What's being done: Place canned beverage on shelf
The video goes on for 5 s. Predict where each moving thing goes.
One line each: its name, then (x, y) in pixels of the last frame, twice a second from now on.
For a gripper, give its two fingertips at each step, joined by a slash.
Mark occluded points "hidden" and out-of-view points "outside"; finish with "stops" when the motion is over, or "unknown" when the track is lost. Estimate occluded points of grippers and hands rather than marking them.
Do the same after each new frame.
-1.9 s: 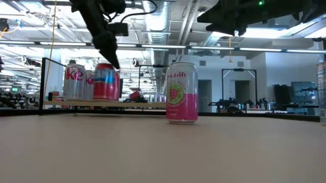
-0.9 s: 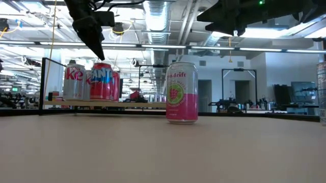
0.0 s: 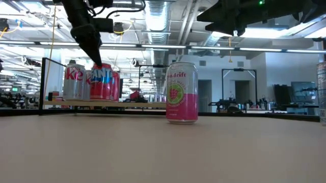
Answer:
pink and white Spindrift can: (182, 93) (182, 93) (182, 93) (182, 93) (182, 93) (182, 93) (182, 93) (177, 83) (135, 45) (132, 75) (131, 85)
robot's left gripper: (102, 65)/(102, 65) (102, 67)/(102, 67) (100, 68)/(100, 68) (100, 54)/(100, 54) (88, 21)/(88, 21) (85, 37)/(85, 37) (79, 40)/(79, 40) (81, 52)/(81, 52) stops
robot's right gripper: (197, 18)/(205, 28) (197, 18)/(205, 28) (197, 18)/(205, 28) (197, 19)/(204, 31) outside/(192, 13) (172, 37)/(182, 48) (171, 66)/(185, 73) (171, 66)/(182, 71) (130, 22)/(138, 29) (125, 59)/(130, 62) (125, 71)/(129, 73)

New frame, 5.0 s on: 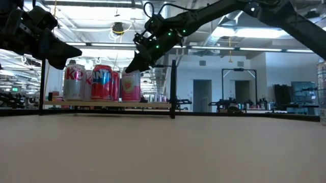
robot's left gripper: (81, 52)/(81, 52) (81, 52)/(81, 52) (81, 52)/(81, 52) (81, 52)/(81, 52) (81, 53)/(81, 53) (81, 53)/(81, 53) (81, 53)/(81, 53) (81, 52)/(81, 52) outside outside outside
robot's right gripper: (125, 71)/(129, 73) (127, 63)/(132, 66) (117, 53)/(124, 56) (127, 72)/(127, 71) (131, 73)/(131, 73) (131, 71)/(131, 71) (134, 73)/(134, 72) (130, 58)/(130, 58) (136, 28)/(136, 28) (143, 33)/(143, 33) (143, 30)/(143, 30)

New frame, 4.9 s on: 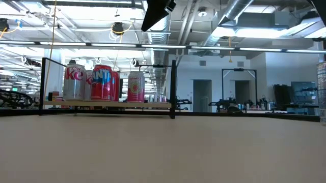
robot's left gripper: outside outside outside outside outside outside outside outside outside (63, 67)/(38, 57) (85, 72)/(63, 60)
robot's right gripper: (143, 30)/(143, 30) (143, 31)/(143, 31) (143, 31)/(143, 31) (144, 32)/(144, 32) (144, 32)/(144, 32) (143, 32)/(143, 32) (143, 31)/(143, 31) (144, 32)/(144, 32) (158, 43)/(158, 43) (166, 49)/(166, 49) (188, 57)/(188, 57)

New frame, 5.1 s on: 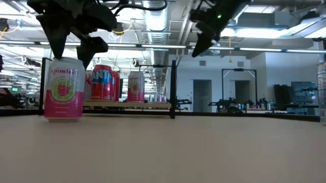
pink and white Spindrift can: (65, 89) (65, 89) (65, 89) (65, 89) (65, 89) (65, 89) (73, 84) (92, 71) (112, 57) (126, 71) (129, 79)
robot's left gripper: (85, 72)/(63, 60) (88, 34)/(73, 18) (91, 12)/outside (85, 30)/(73, 15) (77, 35)/(65, 19) (77, 35)/(65, 19) (77, 36)/(63, 19) (76, 38)/(62, 22) (76, 38)/(63, 20) (77, 35)/(64, 17) (77, 36)/(64, 17)
robot's right gripper: (191, 56)/(191, 56) (179, 22)/(179, 22) (129, 8)/(129, 9) (74, 11)/(83, 20) (57, 36)/(78, 49) (56, 47)/(75, 61) (54, 57)/(74, 68) (63, 53)/(77, 62) (103, 28)/(112, 35) (118, 55)/(128, 59) (120, 61)/(130, 65)

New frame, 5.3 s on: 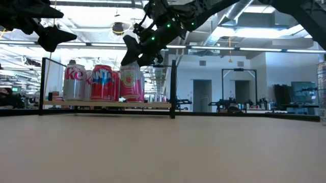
pink and white Spindrift can: (130, 80) (130, 80) (128, 81) (125, 84) (126, 83) (128, 83) (129, 83) stops
robot's right gripper: (121, 62)/(131, 65) (121, 62)/(131, 66) (121, 63)/(132, 66) (117, 69)/(128, 72) (119, 71)/(129, 74) (119, 70)/(130, 72) (120, 72)/(132, 74) (123, 63)/(134, 65) (128, 49)/(138, 53) (137, 64)/(139, 64) (136, 70)/(136, 70)

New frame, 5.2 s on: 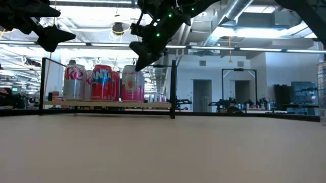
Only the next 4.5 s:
robot's left gripper: (75, 35)/(60, 15) (76, 36)/(62, 17) (73, 47)/(61, 30) (83, 38)/(74, 29) (84, 42)/(76, 38) (77, 68)/(64, 71) (76, 70)/(63, 73) stops
robot's right gripper: (135, 70)/(136, 70) (135, 52)/(135, 52) outside (258, 15)/(259, 15) outside outside outside outside outside outside

